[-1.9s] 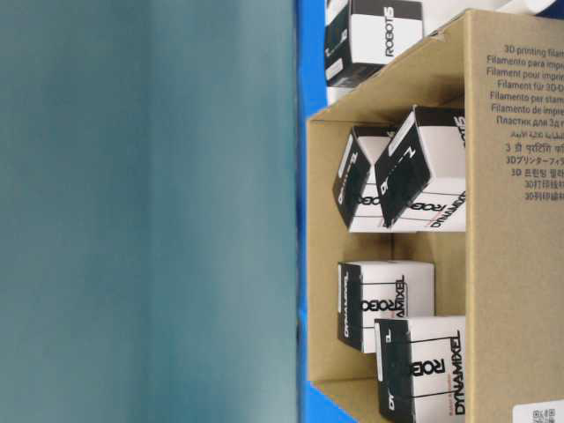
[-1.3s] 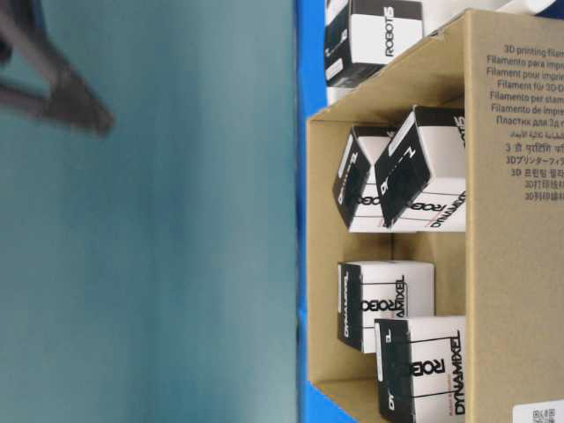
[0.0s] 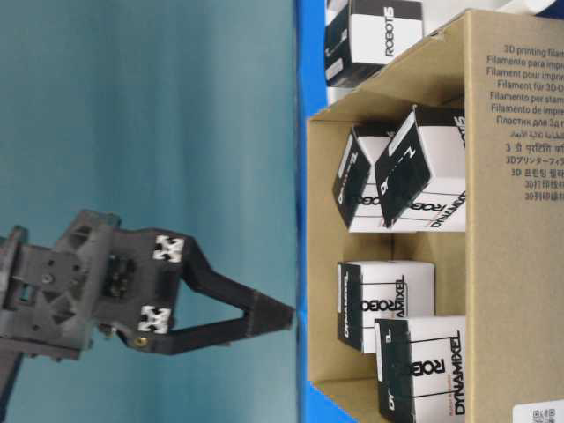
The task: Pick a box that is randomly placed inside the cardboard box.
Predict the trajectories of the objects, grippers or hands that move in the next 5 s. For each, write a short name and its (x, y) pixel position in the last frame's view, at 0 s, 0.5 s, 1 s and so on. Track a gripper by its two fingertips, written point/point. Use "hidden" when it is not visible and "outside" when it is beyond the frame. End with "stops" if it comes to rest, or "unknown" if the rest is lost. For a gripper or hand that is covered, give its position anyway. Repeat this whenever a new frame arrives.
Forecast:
black and white Dynamixel box: (428, 372) (428, 372) (428, 372) (428, 372) (428, 372) (394, 364) (97, 273) (63, 92) (199, 13) (294, 5) (374, 8)
black robot gripper: (293, 319)/(289, 315) (334, 356)/(325, 347) (423, 370)/(402, 351) (459, 371)/(432, 347) (469, 371)/(443, 349) (416, 365)/(395, 345) (109, 272)/(108, 258) (80, 90)/(80, 95) outside outside outside

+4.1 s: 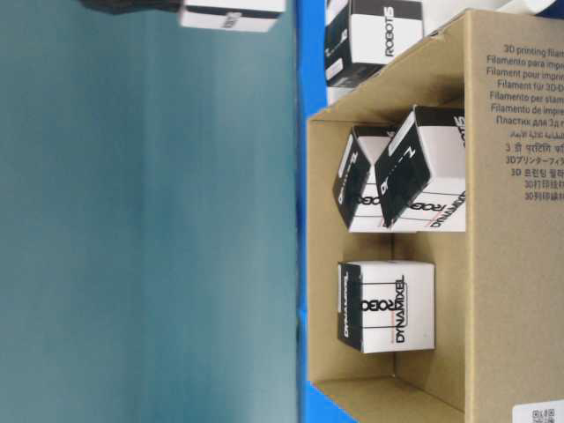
black and white Dynamixel box: (229, 4) (309, 6) (389, 8) (421, 11) stops
black robot gripper: outside outside (392, 11)/(375, 21) (395, 5)/(377, 23) (394, 2)/(377, 26) (335, 21)/(325, 34) (238, 54)/(239, 47) (146, 74)/(155, 58) (65, 73)/(73, 66) outside outside

